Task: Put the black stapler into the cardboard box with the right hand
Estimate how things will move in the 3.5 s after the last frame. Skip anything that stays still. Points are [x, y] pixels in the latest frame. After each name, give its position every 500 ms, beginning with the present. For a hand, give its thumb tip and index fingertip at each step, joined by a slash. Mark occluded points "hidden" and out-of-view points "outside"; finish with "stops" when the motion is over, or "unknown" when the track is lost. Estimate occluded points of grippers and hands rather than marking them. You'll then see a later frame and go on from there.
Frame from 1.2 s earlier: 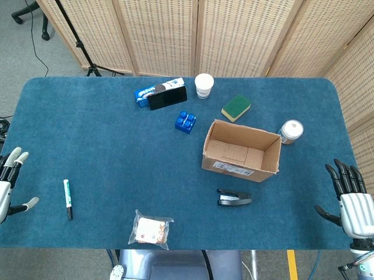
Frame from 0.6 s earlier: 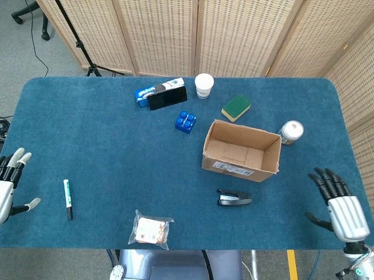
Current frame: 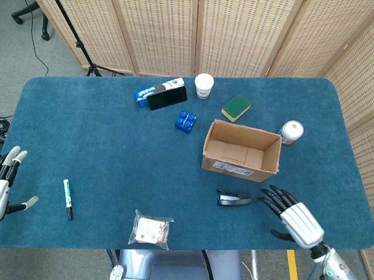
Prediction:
black stapler: [235, 198] [235, 198] [235, 198] [237, 198] [252, 194] [262, 156] [247, 134] [236, 146]
left hand: [37, 198]/[26, 152] [35, 197]/[22, 151] [33, 196]/[19, 149] [32, 195]/[19, 149] [33, 196]/[20, 149] [32, 196]/[19, 149] [29, 194]/[15, 147] [28, 194]/[13, 146]
right hand: [271, 232]/[258, 198] [246, 220]/[224, 192] [231, 212]/[218, 188] [229, 206]/[222, 190] [240, 198]/[235, 186] [249, 160]/[246, 147] [237, 139]/[235, 126] [229, 149]/[224, 121]

